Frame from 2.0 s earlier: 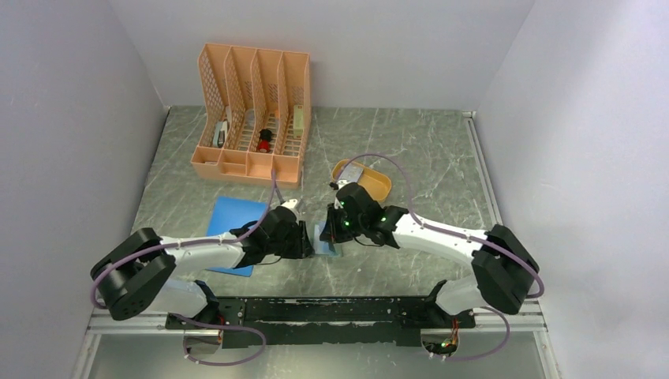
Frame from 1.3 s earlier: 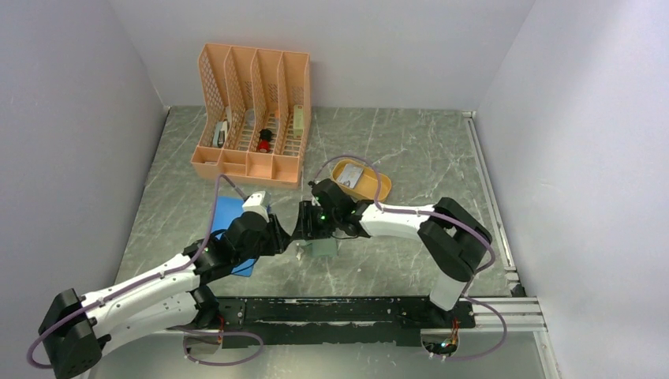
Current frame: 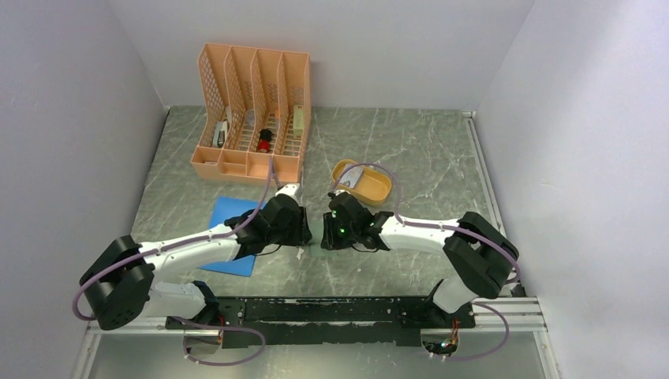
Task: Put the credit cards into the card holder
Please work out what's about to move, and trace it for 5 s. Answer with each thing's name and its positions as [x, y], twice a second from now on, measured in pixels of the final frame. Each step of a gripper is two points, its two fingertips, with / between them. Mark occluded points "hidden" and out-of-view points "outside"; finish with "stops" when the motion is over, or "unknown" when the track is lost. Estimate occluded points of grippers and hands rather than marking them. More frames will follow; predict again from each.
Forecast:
robot's right gripper: [322, 245]/[328, 244] [319, 245]/[326, 244] [318, 245]/[326, 244] [324, 237]/[339, 237] [328, 242]/[341, 247] [325, 242]/[335, 246] [329, 240]/[341, 244] [330, 241]/[343, 245] [330, 241]/[343, 245] [324, 243]/[334, 247] [319, 246]/[325, 249]

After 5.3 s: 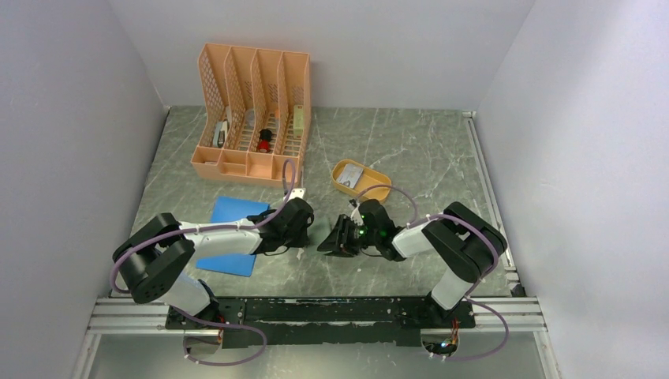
green card holder: [318, 236] [318, 235] [317, 233] [315, 185] [330, 145] [351, 135] [352, 140] [348, 143] [346, 144] [345, 145] [326, 141]
robot's left gripper: [306, 239]/[306, 239] [306, 239]/[306, 239] [306, 239]/[306, 239] [287, 187]/[302, 186] [261, 141]/[288, 140] [306, 144]/[328, 148] [323, 141]/[341, 140] [336, 155]/[353, 154] [337, 154]/[350, 153] [338, 149]/[344, 148] [329, 146]/[331, 146]
robot's right gripper: [318, 249]/[324, 252] [318, 247]/[324, 251] [319, 248]/[320, 249] [317, 199]/[318, 199] [351, 158]/[352, 157] [366, 147]/[368, 147] [370, 148]/[371, 147] [365, 149]/[366, 149] [363, 150]/[364, 150] [362, 152]/[363, 151] [335, 167]/[361, 144]

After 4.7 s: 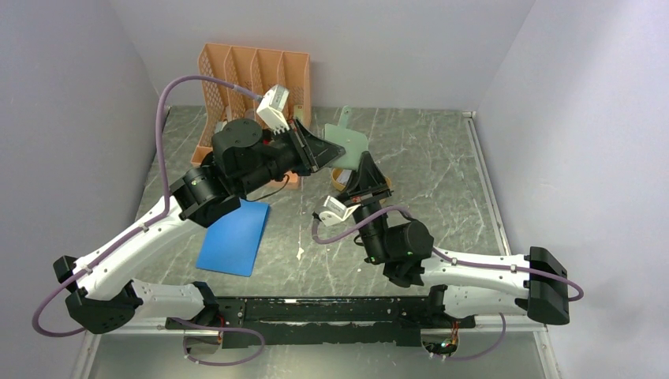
green card holder: [345, 146] [313, 144] [299, 178] [309, 213] [316, 216] [319, 207] [326, 193] [339, 169] [351, 153] stops
robot's left gripper: [341, 149]/[342, 148] [297, 137]/[300, 138] [293, 184]/[294, 187] [298, 219]/[298, 223] [308, 215]/[307, 219] [315, 209]/[315, 214] [317, 181]/[317, 226] [314, 164]/[315, 192] [347, 165]/[346, 169] [346, 156]/[343, 163] [348, 158]/[347, 160]
robot's right gripper: [360, 153]/[362, 152] [318, 180]/[346, 148] [327, 207]/[338, 170] [346, 244]/[337, 200] [334, 233]/[324, 204] [328, 223]/[323, 210] [328, 207]/[327, 205] [340, 180]/[340, 178] [348, 163]/[349, 161] stops

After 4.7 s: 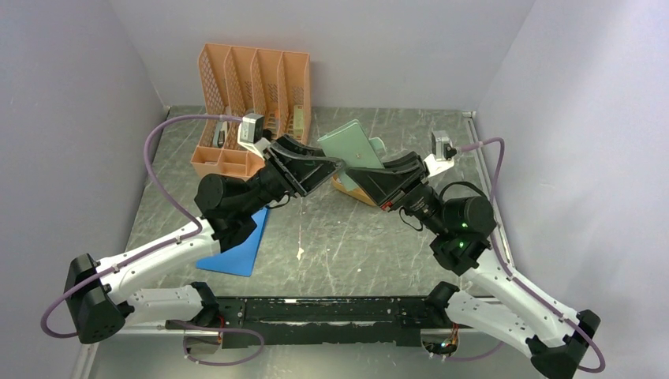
green card holder: [350, 155] [348, 156] [319, 162] [310, 179] [309, 180] stops
robot's left gripper: [347, 156]/[345, 162] [346, 158]/[346, 159] [309, 162]/[309, 163] [306, 179]/[307, 180] [303, 179]/[304, 180] stops
robot's right gripper: [349, 166]/[349, 165] [347, 167]/[347, 166] [361, 175]/[373, 160] [343, 173]/[352, 165] [344, 173]/[346, 170] [342, 172]/[343, 171] [340, 174]/[340, 174] [341, 181]/[341, 181] [342, 187]/[350, 176] [340, 183]/[344, 179] [339, 181]/[343, 177]

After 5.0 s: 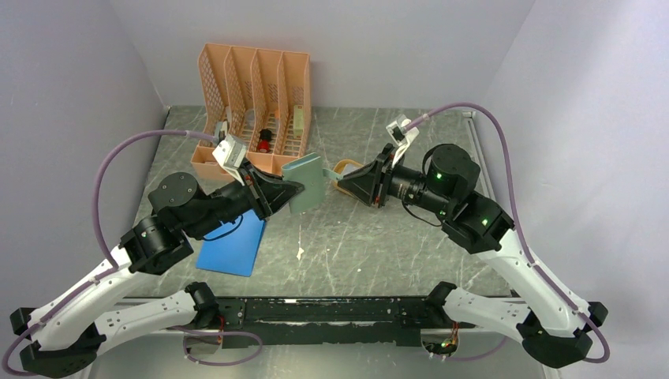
green card holder: [304, 183] [303, 183] [302, 183] [302, 183] [302, 183] [302, 183] [303, 183] [309, 181] [317, 180] stops
robot's left gripper: [301, 183]/[302, 184] [300, 183]/[301, 184] [299, 183]/[300, 184] [299, 183]/[300, 184] [299, 183]/[300, 184] [299, 183]/[300, 184] [299, 183]/[300, 184] [309, 180]/[310, 181] [313, 179]/[314, 180] stops
robot's right gripper: [339, 181]/[343, 177] [338, 179]/[340, 178] [337, 179]/[338, 179] [338, 180]/[340, 178] [338, 180]/[340, 178] [337, 180]/[338, 179] [336, 181]/[336, 181] [334, 184]/[334, 184] [330, 186]/[330, 186] stops

